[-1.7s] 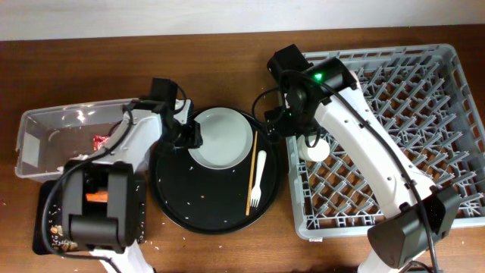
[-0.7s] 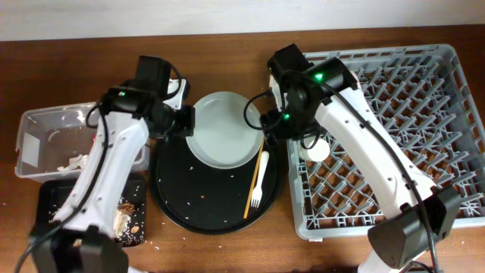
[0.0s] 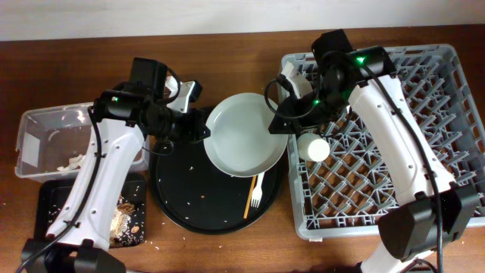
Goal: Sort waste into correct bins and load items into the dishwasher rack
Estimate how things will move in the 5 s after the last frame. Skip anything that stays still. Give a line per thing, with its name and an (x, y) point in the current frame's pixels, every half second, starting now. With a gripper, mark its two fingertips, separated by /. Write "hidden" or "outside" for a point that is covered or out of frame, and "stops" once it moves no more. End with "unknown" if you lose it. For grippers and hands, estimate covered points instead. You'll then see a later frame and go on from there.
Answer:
pale grey plate: (246, 134) (299, 108) (356, 103) (388, 126) (377, 136) stops
white plastic fork: (260, 179) (260, 179) (260, 179) (260, 179) (260, 179) (260, 179) (260, 179) (260, 179) (260, 180) (258, 166) (313, 140)
robot's left gripper: (209, 134)/(209, 134) (195, 131)/(218, 128) (173, 129)/(201, 122) stops
robot's right gripper: (271, 131)/(280, 130) (279, 131)/(280, 130) (431, 95)/(431, 95) (405, 128)/(405, 128) (372, 104)/(417, 102) (253, 141)/(264, 141) (266, 176)/(266, 176) (262, 174)/(272, 175) (259, 175)/(267, 176) (258, 168)/(260, 168) (336, 124)/(337, 124)

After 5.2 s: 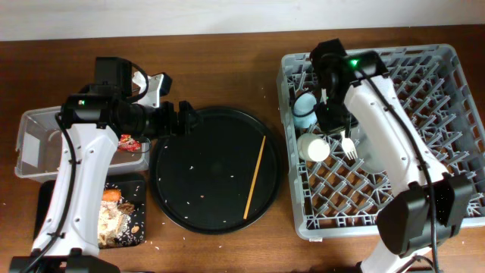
white plastic fork: (341, 129) (356, 140) (345, 158) stops
wooden chopstick: (255, 177) (255, 177) (255, 177) (255, 177) (255, 177) (254, 177) (254, 170) (290, 149) (352, 137) (333, 149) (333, 149)
robot's right gripper: (341, 127)/(341, 126) (354, 135)/(355, 134) (339, 137)/(350, 134) (242, 158)/(242, 158) (247, 169)/(255, 172) (251, 175)/(259, 178) (255, 178)/(255, 179) (301, 137)/(302, 137) (354, 135)/(354, 135) (312, 110)/(351, 103) (319, 102)/(361, 96)

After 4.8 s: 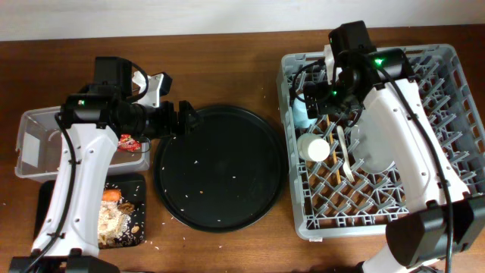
robot's left gripper: (171, 129)/(202, 121) (171, 128)/(202, 121) (170, 128)/(202, 121) (170, 128)/(202, 121) (170, 128)/(202, 121) (162, 124)/(196, 122) (149, 187)/(188, 200) (129, 173)/(169, 173) (124, 172)/(166, 174) stops
robot's right gripper: (310, 108)/(349, 102) (416, 192)/(483, 181) (347, 161)/(392, 154) (326, 171)/(365, 163) (330, 170)/(369, 162) stops

